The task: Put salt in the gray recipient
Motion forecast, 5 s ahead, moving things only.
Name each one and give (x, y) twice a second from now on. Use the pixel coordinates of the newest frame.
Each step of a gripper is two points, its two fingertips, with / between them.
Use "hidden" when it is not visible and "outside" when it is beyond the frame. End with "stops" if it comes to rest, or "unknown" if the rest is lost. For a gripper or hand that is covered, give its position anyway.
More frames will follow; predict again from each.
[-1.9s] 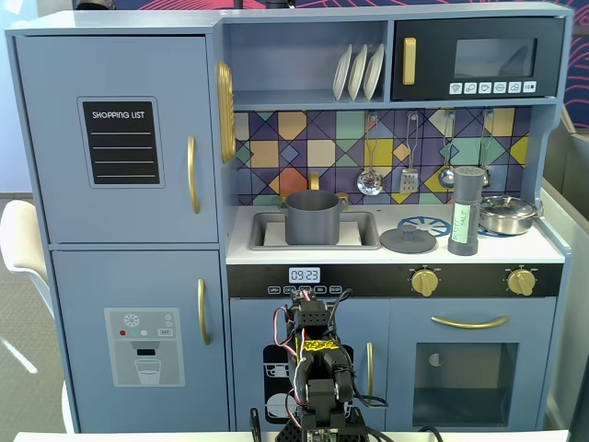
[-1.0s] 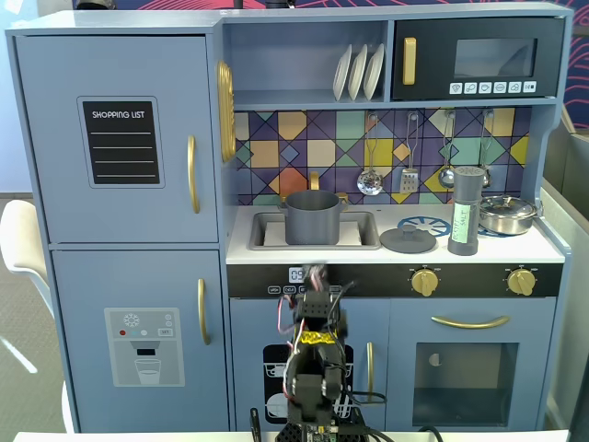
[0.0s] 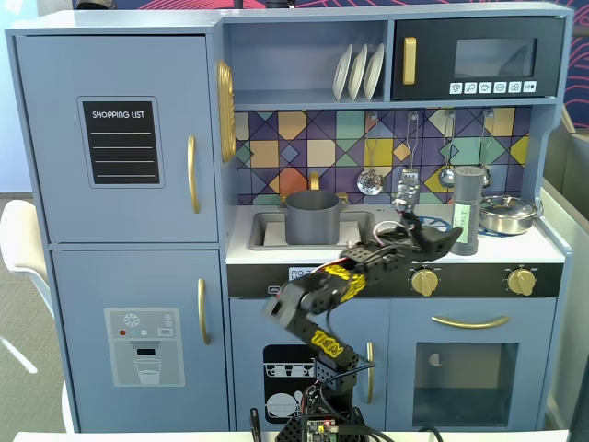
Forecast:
gray salt shaker: (466, 211) (466, 211) (466, 210) (470, 208) (435, 162) (323, 145) (294, 144) (291, 144) (292, 149) (290, 147) (296, 158)
robot gripper: (420, 230)/(462, 229) (445, 216)/(485, 212) (457, 211)/(498, 209) (457, 207)/(491, 206) (421, 158)/(447, 170) (319, 154)/(332, 133) (290, 154)/(303, 129) (282, 152)/(301, 132) (280, 155)/(303, 138) (279, 155)/(304, 139) (284, 163)/(309, 144)

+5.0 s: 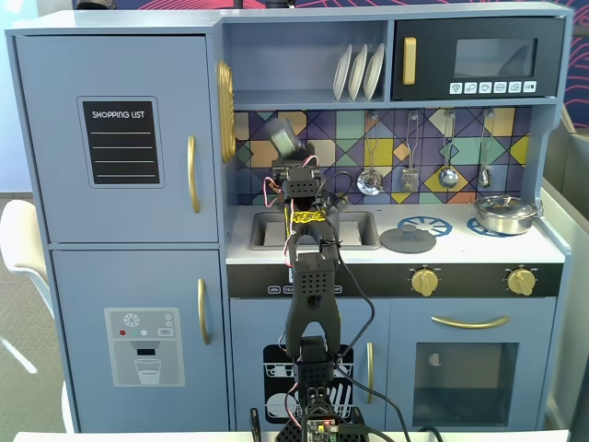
gray salt shaker: (296, 158) (297, 154) (323, 147) (365, 154) (406, 172) (448, 190) (465, 203) (467, 209) stops
robot gripper: (284, 163)/(309, 144) (285, 160)/(311, 143) (317, 158)/(330, 133) (361, 166)/(371, 141) (399, 179)/(419, 163) (437, 192)/(467, 185) (453, 202)/(486, 200) (454, 208)/(488, 206) (451, 220)/(488, 220) (375, 248)/(408, 253) (319, 307)/(331, 308)

